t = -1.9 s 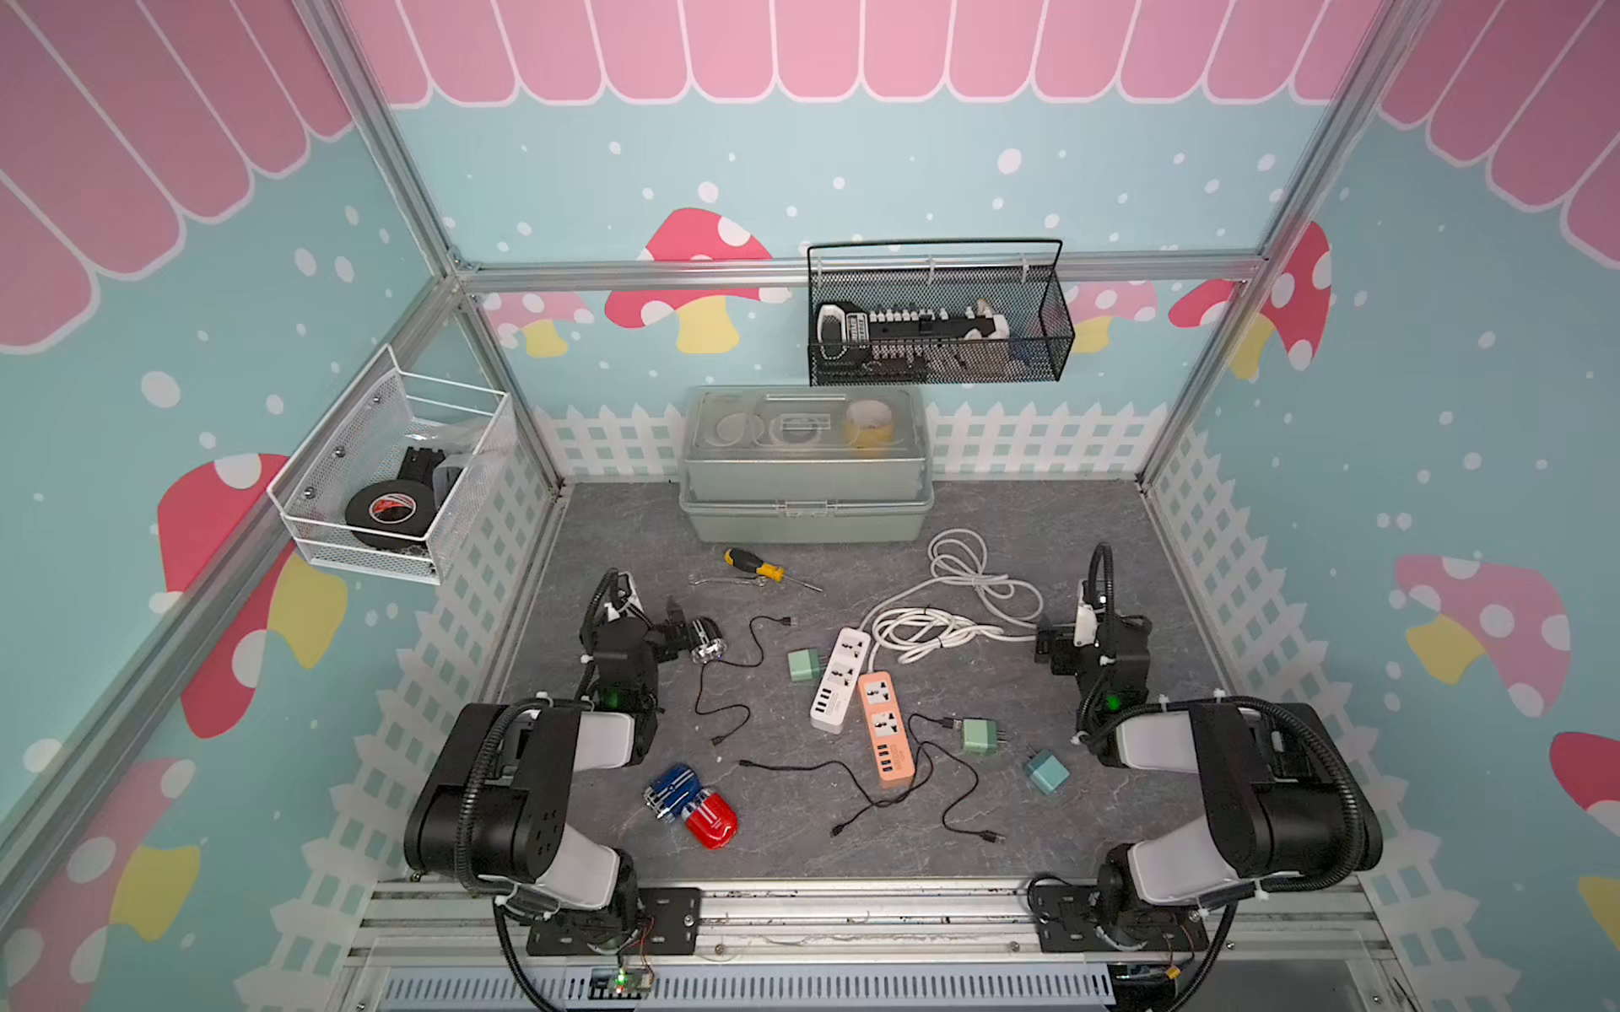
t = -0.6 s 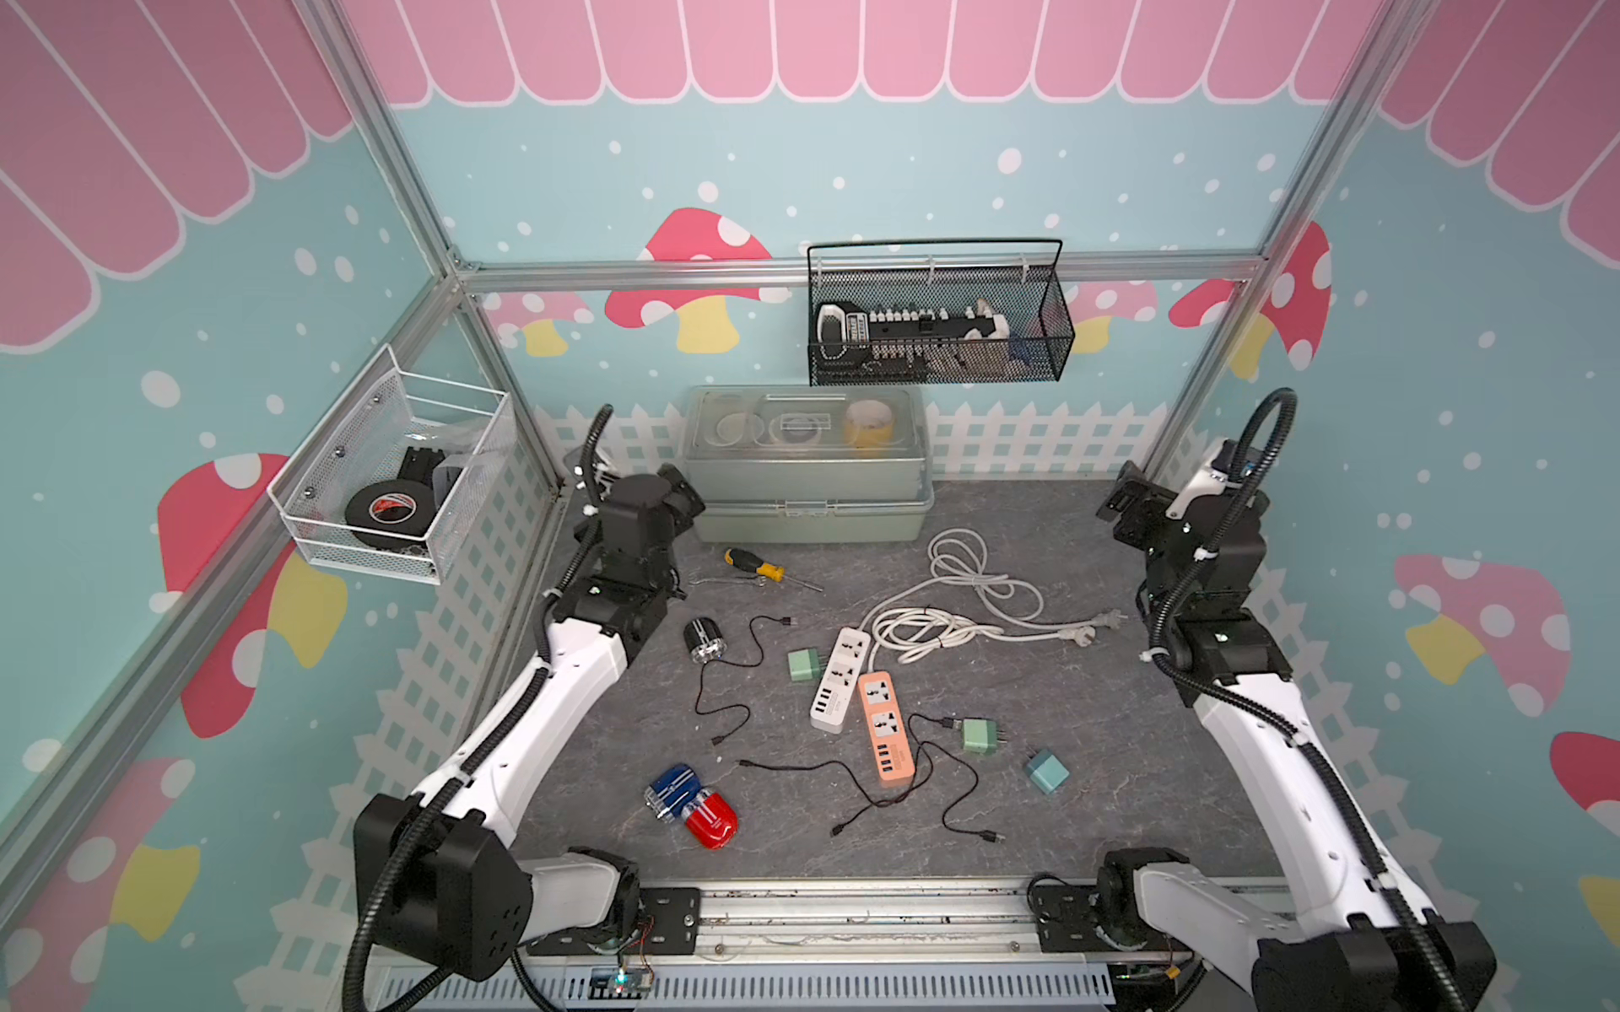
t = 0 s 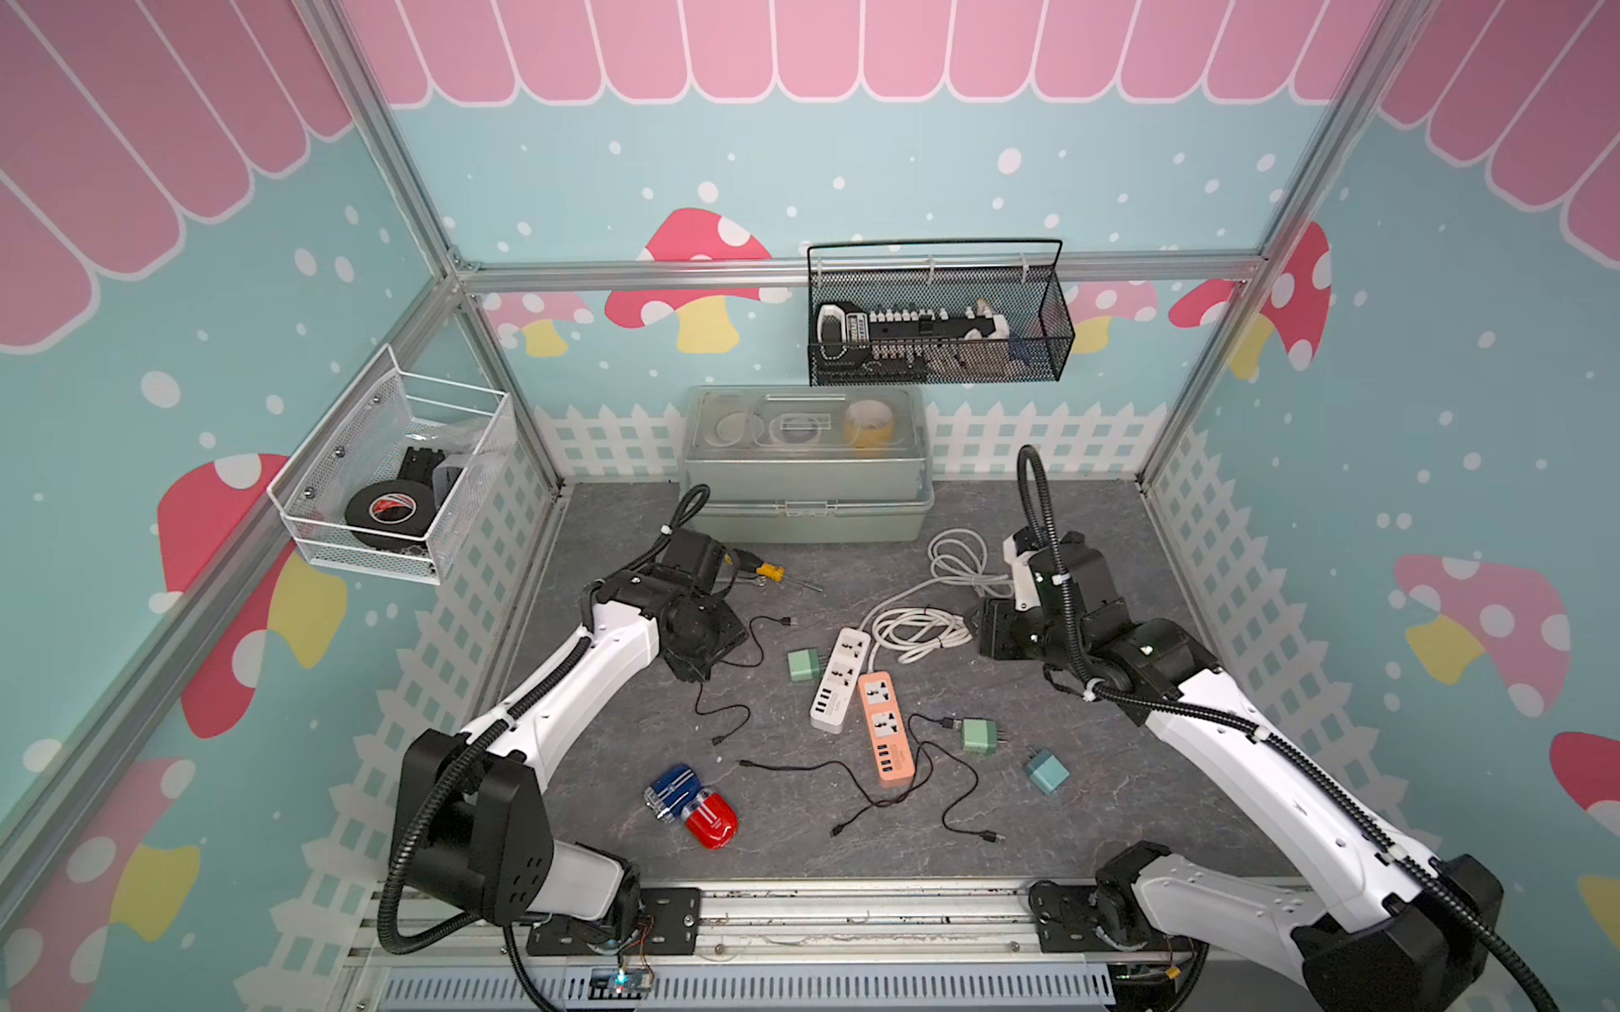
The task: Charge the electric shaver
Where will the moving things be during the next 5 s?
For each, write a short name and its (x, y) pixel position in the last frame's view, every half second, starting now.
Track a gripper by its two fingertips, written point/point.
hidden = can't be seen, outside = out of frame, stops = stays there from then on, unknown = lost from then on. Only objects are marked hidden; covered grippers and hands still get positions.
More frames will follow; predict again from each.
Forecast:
robot's left gripper: (712, 661)/(739, 638) (767, 651)/(780, 619) (781, 612)/(785, 590) (763, 628)/(766, 609) (762, 628)/(764, 614) (761, 627)/(763, 619) (769, 619)/(769, 618) (776, 605)/(777, 604) stops
robot's right gripper: (963, 618)/(1000, 618) (928, 629)/(962, 628) (929, 628)/(962, 627) (929, 628)/(963, 627) (928, 631)/(961, 630) (929, 634)/(962, 633) (909, 637)/(942, 637) (836, 610)/(859, 620) (810, 616)/(823, 627) (803, 614)/(809, 621) (804, 613)/(805, 614)

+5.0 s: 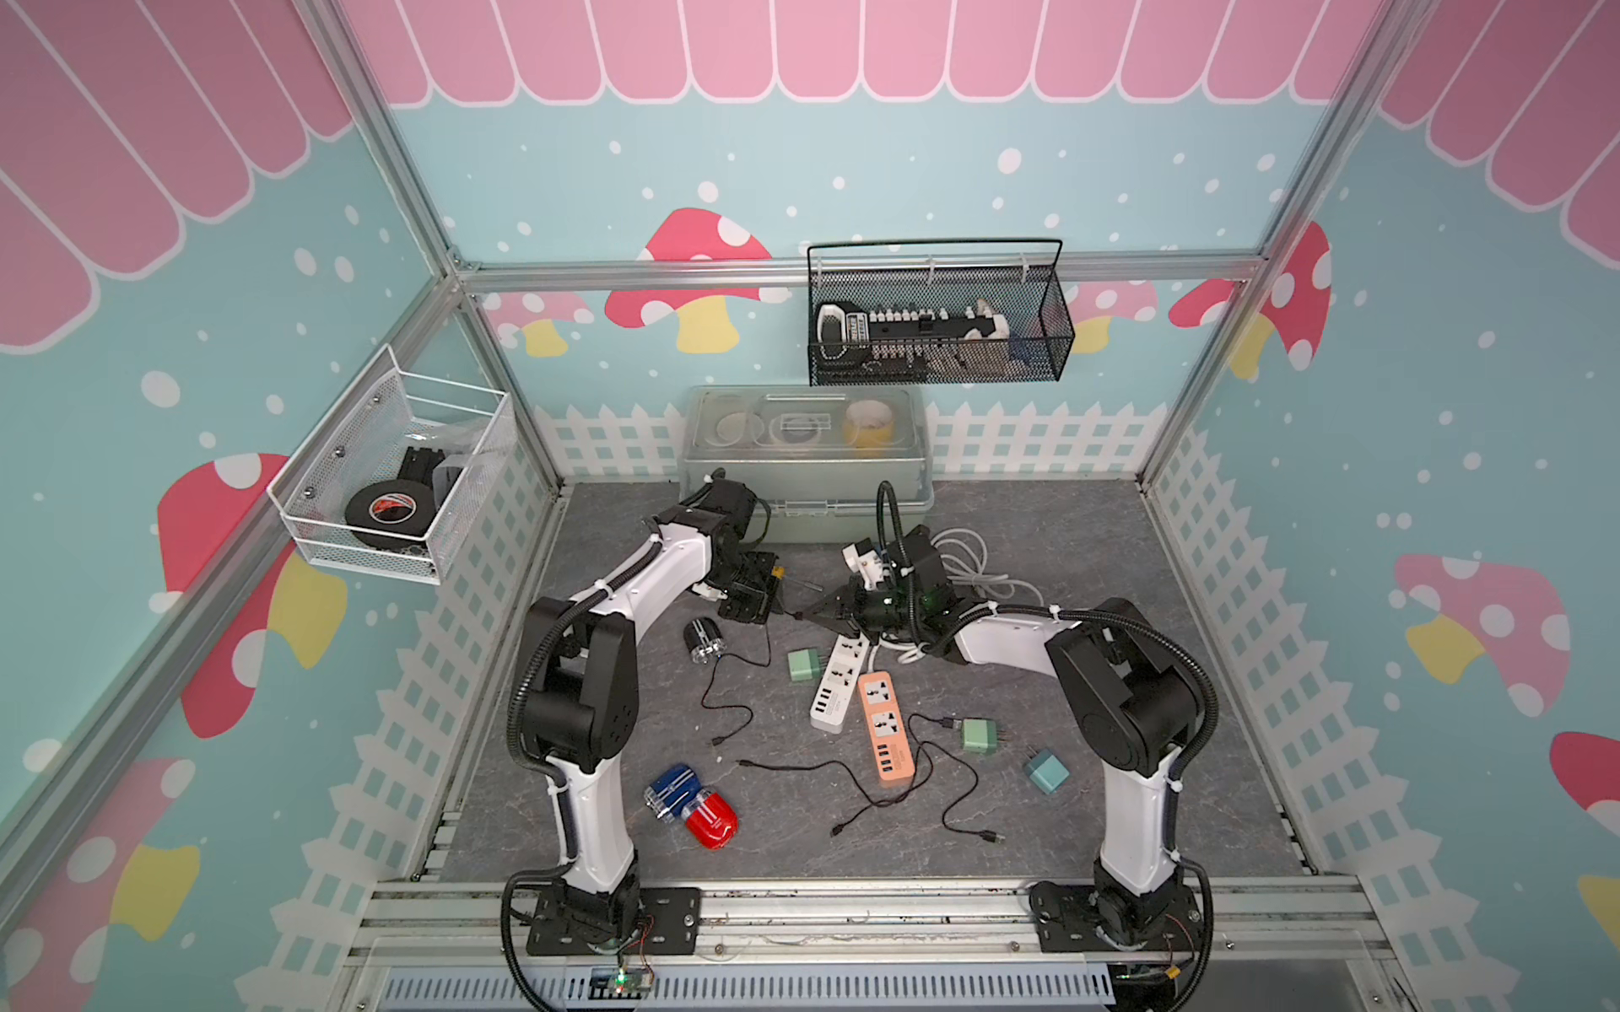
black USB charging cable: (737, 665) (769, 655) (777, 630) (778, 624) (777, 627) (777, 627) (777, 627) (765, 636) (736, 657) (706, 678) (686, 698)
robot's left gripper: (781, 610)/(781, 609) (780, 587)/(796, 554) (824, 565)/(829, 539) (832, 554)/(833, 542) (834, 560)/(836, 552) (834, 566)/(836, 558) (837, 567)/(838, 562) (832, 563)/(833, 562) (751, 572)/(751, 571) (710, 611)/(711, 610) (708, 623)/(708, 622)
robot's right gripper: (804, 613)/(805, 614) (837, 597)/(838, 598) (842, 563)/(842, 565) (842, 554)/(842, 557) (843, 558)/(843, 560) (842, 561)/(842, 563) (842, 563)/(842, 565) (843, 553)/(843, 573) (816, 601)/(833, 627) (792, 639)/(807, 669) (787, 638)/(801, 671)

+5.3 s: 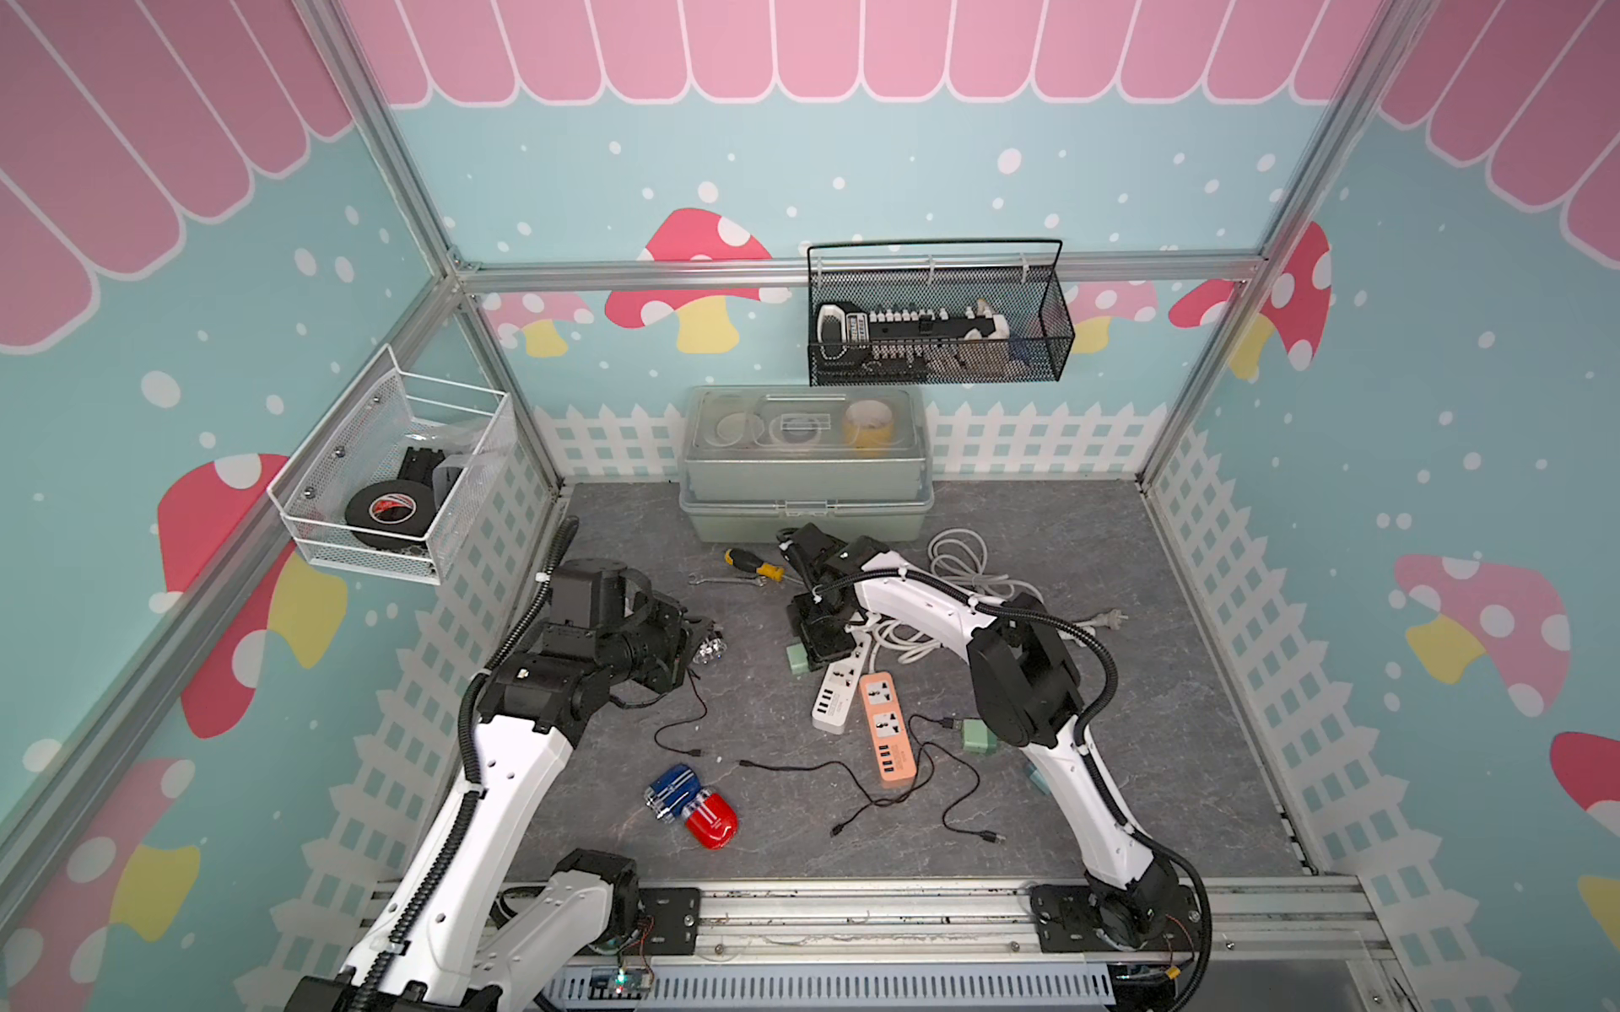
green charger adapter: (800, 658) (795, 648) (801, 636) (807, 625) (837, 547) (859, 493) (856, 486) (849, 495) (857, 501) (866, 506) (885, 571)
black USB charging cable: (683, 708) (683, 708) (685, 705) (686, 701) (740, 649) (769, 619) (768, 618) (770, 614) (765, 617) (759, 620) (767, 643)
robot's left gripper: (708, 624)/(708, 623) (708, 625)/(709, 624) (708, 625)/(708, 624) (713, 612)/(713, 611) (770, 532)/(770, 531) (790, 521)/(790, 521) (797, 511)/(797, 510) (804, 505)/(804, 505) (808, 509)/(808, 508) (787, 509)/(788, 509) (806, 527)/(806, 527)
robot's right gripper: (800, 634)/(813, 667) (799, 629)/(813, 661) (802, 645)/(813, 668) (812, 609)/(824, 626) (856, 515)/(859, 534) (876, 464)/(868, 479) (868, 468)/(859, 483) (857, 473)/(848, 489) (850, 472)/(840, 487) (872, 488)/(866, 509) (865, 522)/(864, 546)

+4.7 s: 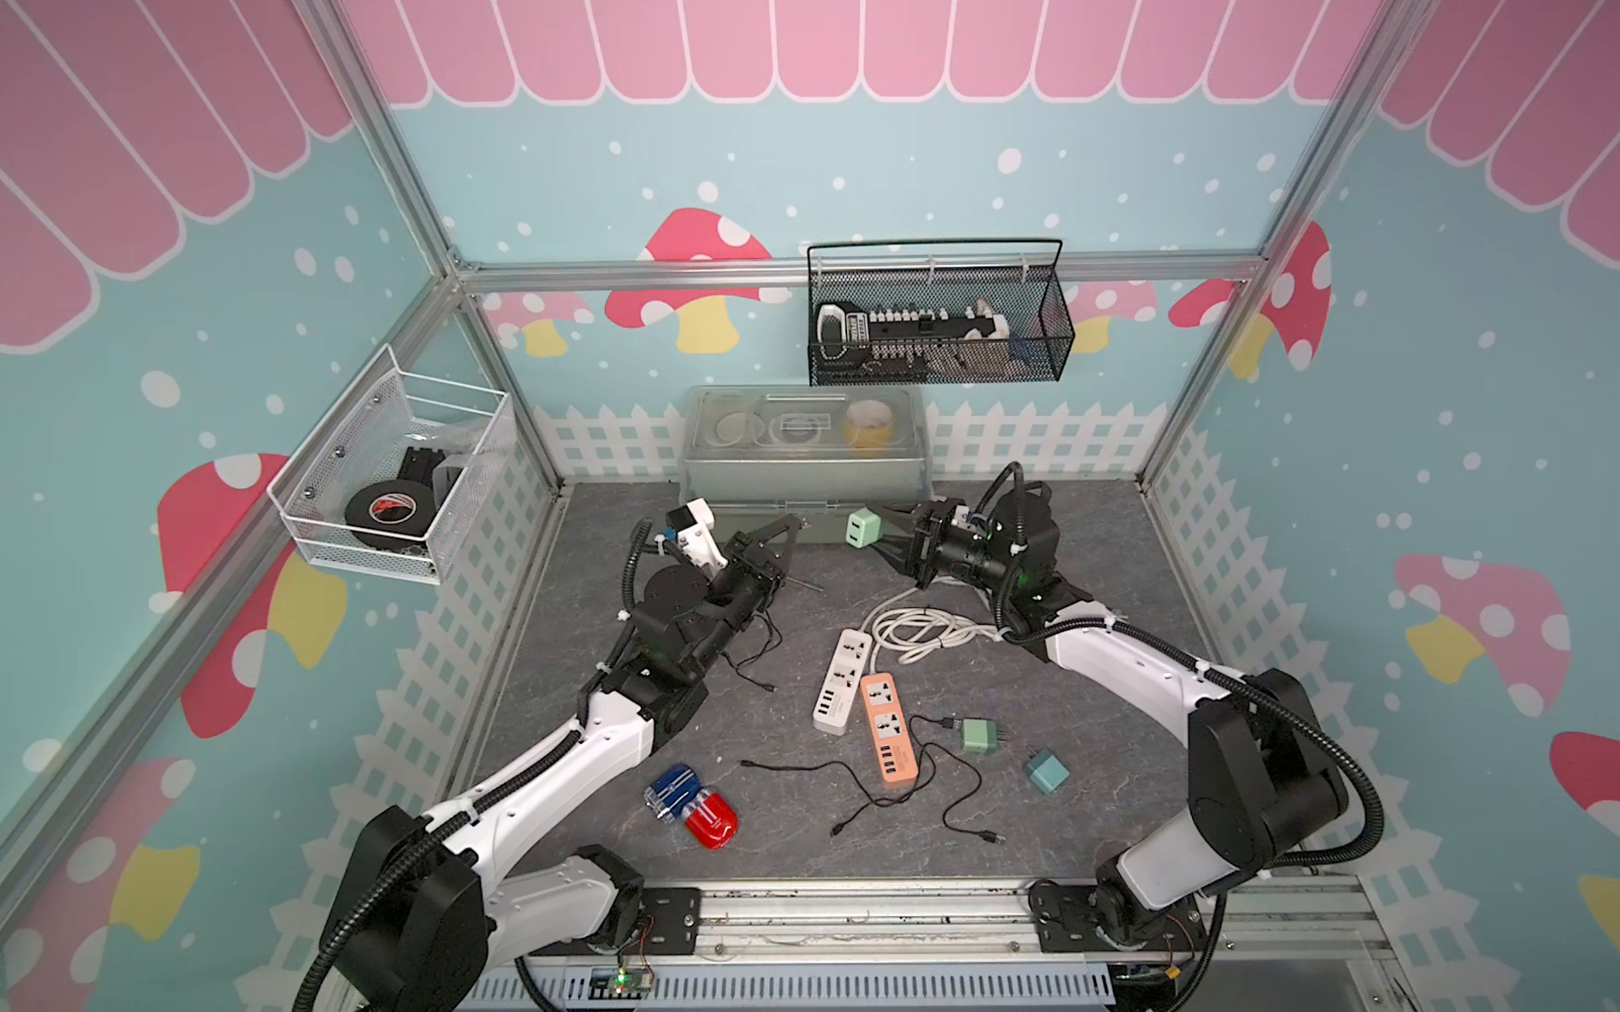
green charger adapter: (863, 529) (899, 600) (924, 645) (931, 650) (938, 655) (939, 660) (934, 665) (931, 662) stops
black USB charging cable: (759, 627) (772, 653) (780, 668) hidden hidden hidden hidden hidden (815, 729) stops
robot's left gripper: (796, 521)/(797, 521) (815, 537)/(815, 537) (881, 611)/(881, 612) (918, 656)/(919, 657) stops
robot's right gripper: (869, 508)/(865, 531) (879, 541)/(884, 565) (932, 638)/(949, 658) (937, 653)/(956, 672) (935, 649)/(954, 668) (928, 650)/(946, 670) (924, 656)/(941, 676) (920, 651)/(938, 672) stops

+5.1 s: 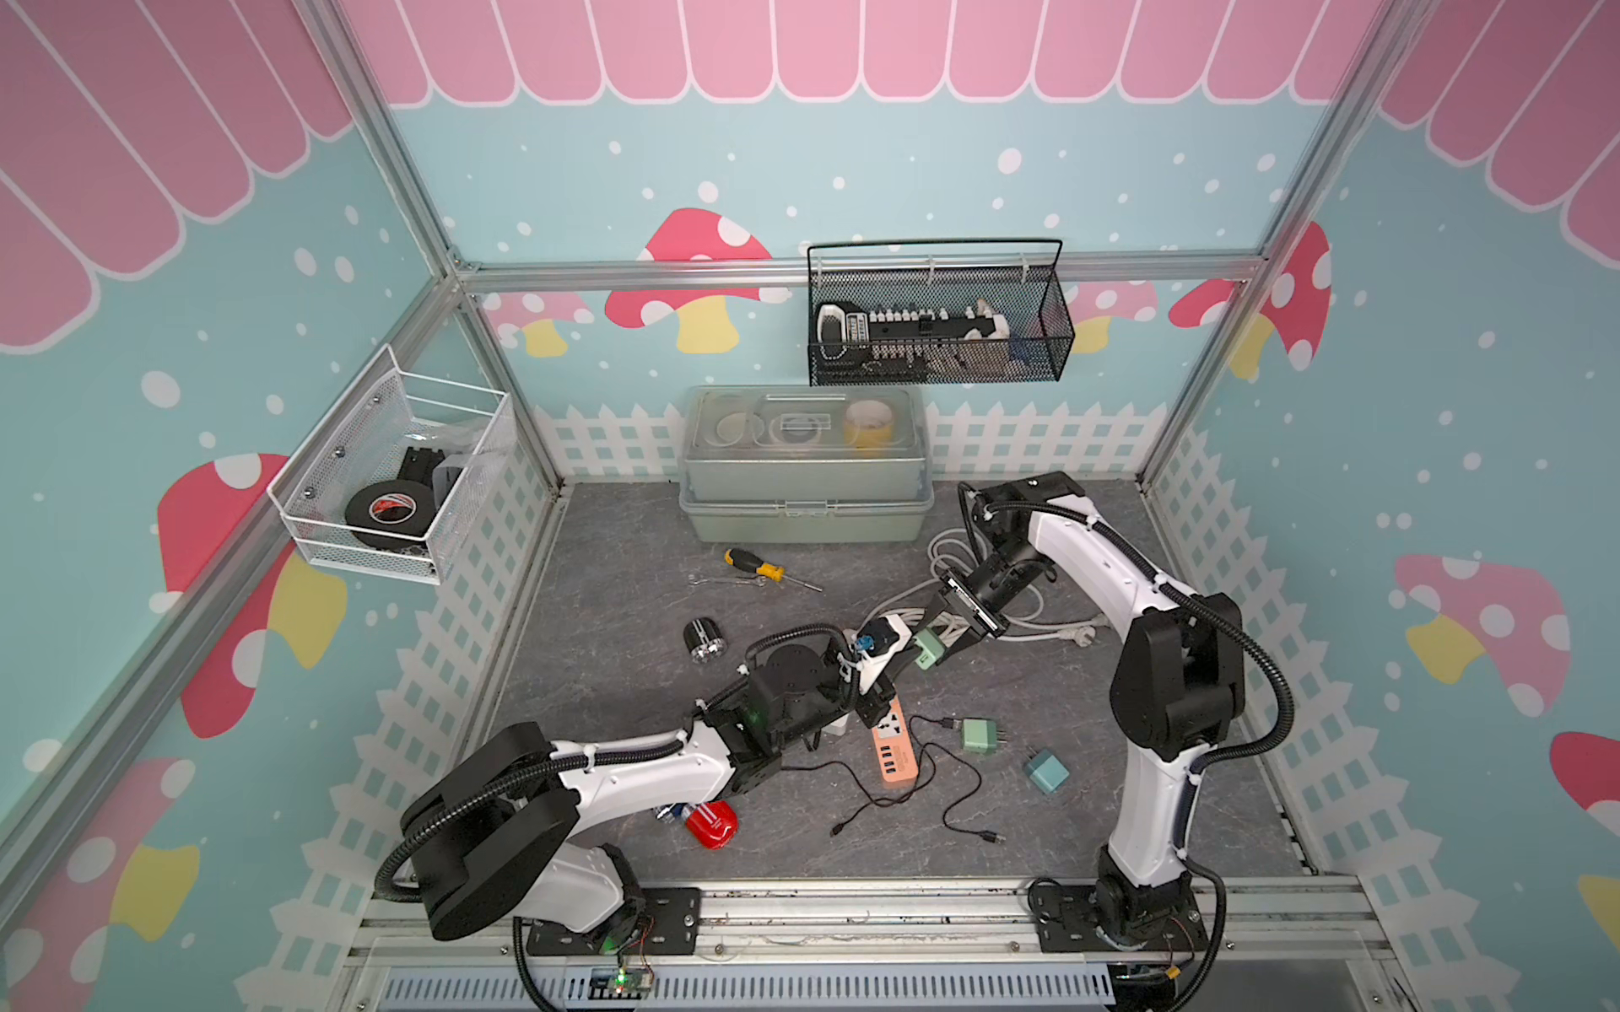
green charger adapter: (929, 648) (891, 610) (852, 582) (837, 571) (830, 562) (828, 557) (830, 559) (818, 567) hidden hidden hidden
black USB charging cable: (820, 713) (809, 677) (796, 665) (792, 653) (790, 646) (790, 643) (797, 638) (790, 643) (786, 684) (788, 700) (792, 699)
robot's left gripper: (916, 647)/(922, 655) (841, 640)/(888, 671) (823, 632)/(853, 616) (807, 594)/(838, 575) (819, 576)/(840, 566) (825, 573)/(844, 564) (832, 572)/(844, 567) (821, 581)/(833, 576) (839, 622)/(854, 620) (852, 635)/(867, 637) (852, 649)/(866, 653)
robot's right gripper: (914, 640)/(932, 659) (879, 599)/(894, 621) (845, 560)/(850, 584) (833, 552)/(837, 577) (831, 550)/(834, 575) (826, 541)/(829, 566) (830, 544)/(832, 569) (843, 550)/(851, 600) (916, 604)/(949, 636) (955, 658)/(990, 667) (952, 648)/(987, 656)

